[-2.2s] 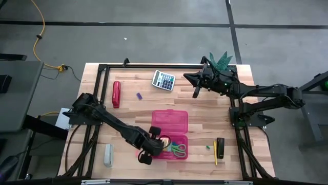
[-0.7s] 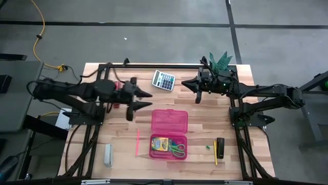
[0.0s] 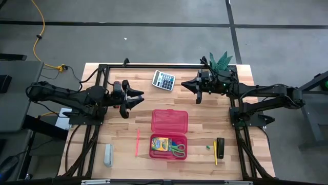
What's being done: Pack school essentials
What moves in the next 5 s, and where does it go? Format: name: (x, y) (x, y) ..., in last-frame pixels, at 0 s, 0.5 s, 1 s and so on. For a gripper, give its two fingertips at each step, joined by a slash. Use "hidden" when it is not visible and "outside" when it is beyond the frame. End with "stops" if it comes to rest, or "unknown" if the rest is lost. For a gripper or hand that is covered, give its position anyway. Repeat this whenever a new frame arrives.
orange pencil: hidden hidden hidden hidden (209, 89) (209, 90) (208, 91) (208, 91) (206, 95) (203, 100) (200, 106)
robot's right gripper: (181, 84)/(181, 84) (181, 88)/(181, 88) (185, 87)/(186, 85) (213, 97)/(219, 93) (213, 92)/(220, 91) (215, 91)/(216, 91) (217, 89)/(217, 89) (216, 91)/(216, 91) (211, 95)/(211, 95) (207, 91)/(207, 91) (199, 105)/(199, 104)

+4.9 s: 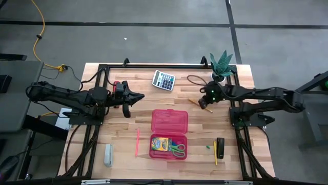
orange pencil: (200, 105) (197, 109) (197, 110) (196, 109) (195, 107) (184, 97) (176, 95) (173, 125) (171, 135) stops
robot's right gripper: (199, 101)/(199, 101) (198, 112)/(200, 109) (199, 114)/(201, 110) (203, 113)/(203, 113) (201, 111)/(202, 111) (183, 98)/(183, 98) (178, 99)/(178, 99) (175, 131)/(175, 131) (174, 139)/(174, 139) (175, 139)/(175, 138) (176, 139)/(176, 135)

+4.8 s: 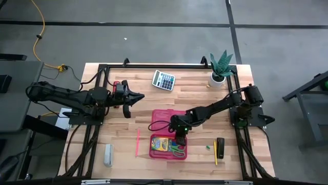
pink pen: (137, 142) (137, 142) (137, 142) (137, 142) (137, 142) (137, 142) (137, 142) (136, 142) (136, 136) (140, 125) (144, 113)
robot's left gripper: (144, 96)/(144, 96) (144, 96)/(144, 96) (144, 96)/(144, 96) (144, 96)/(144, 96) (144, 102)/(145, 107) (140, 132)/(139, 140) (134, 143)/(140, 147) (135, 140)/(140, 144) (135, 137)/(135, 137) (132, 126)/(132, 126) (140, 109)/(140, 109)
robot's right gripper: (175, 140)/(176, 137) (182, 128)/(182, 123) (186, 102)/(186, 98) (186, 100)/(186, 95) (186, 100)/(186, 95) (185, 99)/(185, 99) (186, 103)/(186, 103) (186, 103)/(186, 103) (186, 103)/(186, 103) (186, 103)/(186, 103) (185, 108)/(185, 108)

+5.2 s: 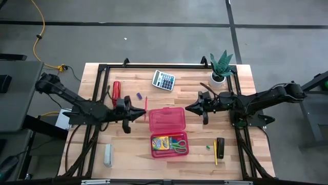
pink pen: (146, 108) (150, 104) (159, 106) (163, 105) (165, 105) (170, 111) (178, 120) (175, 131) hidden hidden (171, 137)
robot's left gripper: (146, 111)/(146, 111) (151, 107)/(151, 107) (159, 111)/(159, 111) (163, 111)/(163, 111) (163, 110)/(163, 110) (149, 103)/(149, 106) (139, 98)/(139, 102) stops
robot's right gripper: (185, 109)/(185, 109) (185, 107)/(185, 107) (171, 108)/(171, 105) (161, 112)/(161, 106) (160, 109)/(160, 108) (178, 105)/(178, 105) (180, 118)/(180, 118) (172, 135)/(172, 135) (175, 137)/(175, 137) (176, 136)/(176, 135) (175, 133)/(175, 130)

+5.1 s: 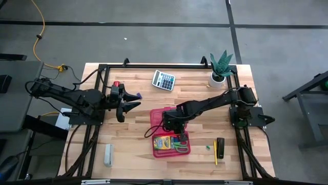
robot's left gripper: (140, 98)/(141, 103) (140, 99)/(141, 103) (141, 99)/(141, 103) (141, 99)/(141, 103) (141, 98)/(141, 103) (145, 100)/(145, 105) (143, 90)/(146, 94) (132, 87)/(137, 89) (133, 87)/(139, 88) (136, 89)/(143, 88) (136, 95)/(142, 94)
robot's right gripper: (175, 133)/(175, 130) (185, 126)/(184, 123) (186, 113)/(186, 110) (186, 113)/(186, 110) (186, 113)/(186, 110) (186, 113)/(186, 110) (186, 113)/(186, 110) (186, 112)/(186, 109) (186, 109)/(186, 107) stops

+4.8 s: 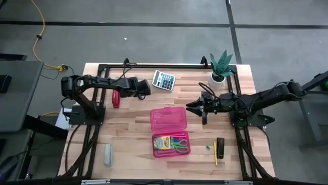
small purple eraser: (139, 96) hidden hidden hidden hidden (148, 95) (148, 98) (154, 106) (170, 125) (180, 135) (181, 137)
robot's left gripper: (135, 92)/(141, 92) (135, 97)/(141, 95) (136, 96)/(141, 95) (137, 96)/(139, 95) (137, 89)/(139, 89) (147, 83)/(148, 85) (148, 101)/(147, 103) (150, 103)/(150, 105) (170, 127)/(170, 129) (180, 134)/(180, 137) (180, 135)/(180, 139)

